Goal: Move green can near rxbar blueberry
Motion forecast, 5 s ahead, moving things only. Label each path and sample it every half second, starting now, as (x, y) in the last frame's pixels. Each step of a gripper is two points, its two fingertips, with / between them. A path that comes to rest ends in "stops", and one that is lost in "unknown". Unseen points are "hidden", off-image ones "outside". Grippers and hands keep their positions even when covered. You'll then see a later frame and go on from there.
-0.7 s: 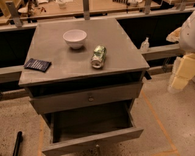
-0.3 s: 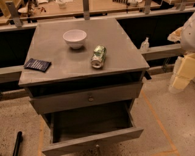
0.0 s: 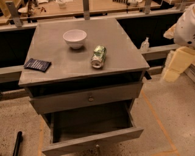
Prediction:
green soda can: (99, 56) (99, 56) (99, 56) (99, 56) (99, 56) (99, 56) (99, 56) (99, 56) (90, 54) (74, 49) (55, 44)
robot gripper: (164, 84)/(164, 36) (129, 65)/(142, 32) (108, 56)/(126, 31) (96, 53)/(119, 32) (87, 52)/(119, 37) (83, 54)/(119, 41) (85, 58)/(119, 48) (88, 60)/(113, 54) (82, 58)/(98, 52) (68, 54)/(81, 46) (50, 50)/(61, 39)

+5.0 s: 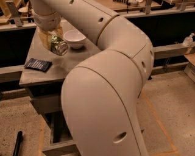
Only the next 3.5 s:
green soda can: (55, 44) (53, 47) (51, 50) (51, 51) (50, 52) stops
robot gripper: (50, 50)/(61, 39) (48, 53)/(57, 43) (47, 56)/(53, 46) (43, 59)/(52, 44) (40, 61)/(51, 41) (34, 61)/(49, 36) (29, 51)/(43, 28) (28, 43)/(40, 25)

